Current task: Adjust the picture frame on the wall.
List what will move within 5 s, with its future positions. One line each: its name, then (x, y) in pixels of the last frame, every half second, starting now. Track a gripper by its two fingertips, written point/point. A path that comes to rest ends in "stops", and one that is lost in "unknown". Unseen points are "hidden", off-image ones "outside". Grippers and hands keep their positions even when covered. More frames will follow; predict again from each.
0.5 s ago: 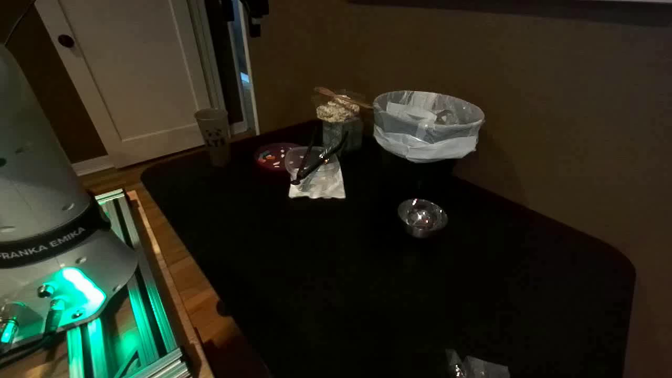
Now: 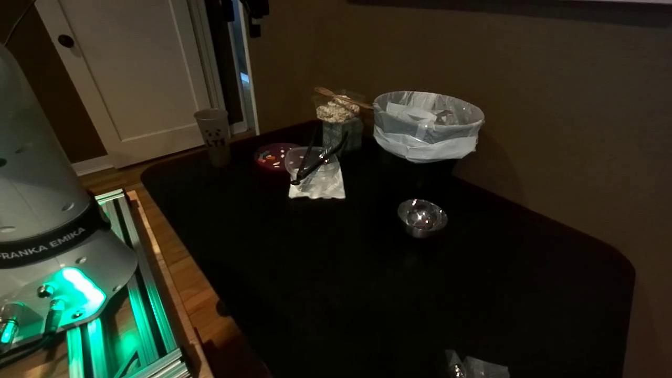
gripper: (257, 36)/(232, 22) (264, 28)/(241, 12) outside outside (381, 1)/outside outside outside outside outside (434, 4)/(408, 5) (435, 3)/(408, 1)

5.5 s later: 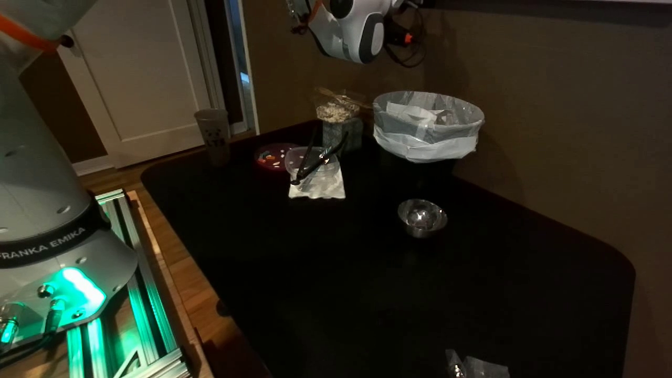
white picture frame: (620, 1) (620, 1) (620, 1) (617, 1) (607, 2) stops
gripper: outside (432, 2)/outside outside outside outside outside (423, 2)/(397, 0) (426, 12)/(400, 13) outside (411, 28)/(381, 24) (427, 58)/(398, 46)

